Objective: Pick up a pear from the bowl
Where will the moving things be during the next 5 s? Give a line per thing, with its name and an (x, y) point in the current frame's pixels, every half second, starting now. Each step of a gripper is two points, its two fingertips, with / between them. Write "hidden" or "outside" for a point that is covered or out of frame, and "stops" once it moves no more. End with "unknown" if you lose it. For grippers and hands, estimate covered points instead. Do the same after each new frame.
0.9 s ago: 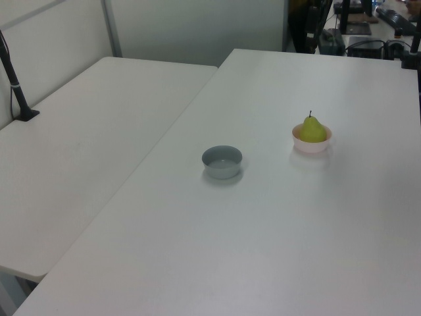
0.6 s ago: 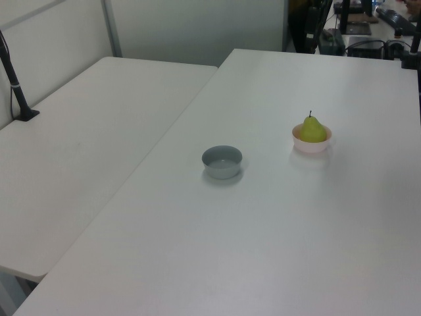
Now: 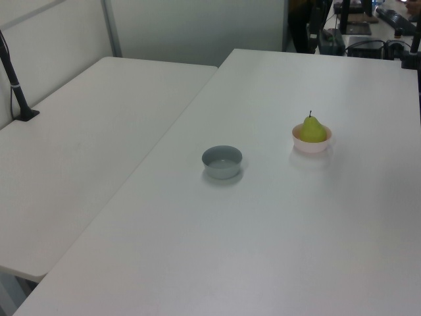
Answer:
green pear: (312, 131) (312, 131) (312, 131) (312, 131) (312, 131) (312, 131) (312, 129) (310, 111) (305, 83) (304, 72) (311, 81)
gripper: (315, 36)/(313, 47) (321, 43)/(328, 53) (320, 77)/(324, 89) (317, 102)/(319, 115) (314, 115)/(316, 129) (313, 125)/(314, 134) (313, 125)/(314, 134) (313, 107)/(315, 115) (306, 72)/(305, 80) (306, 63)/(305, 71) (315, 78)/(315, 85)

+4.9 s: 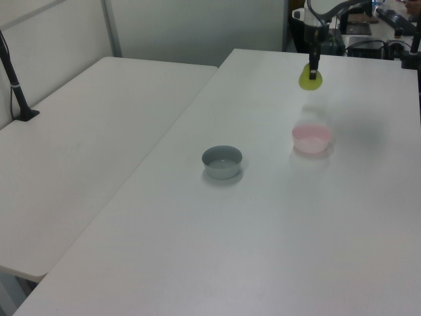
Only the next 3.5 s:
green pear: (310, 78) (312, 90) stops
gripper: (313, 73)/(313, 80) (314, 84)/(314, 91) (312, 85)/(311, 91) (313, 76)/(312, 88) (312, 60)/(307, 71) (323, 31)/(316, 42) (322, 27)/(314, 37) (324, 25)/(317, 34)

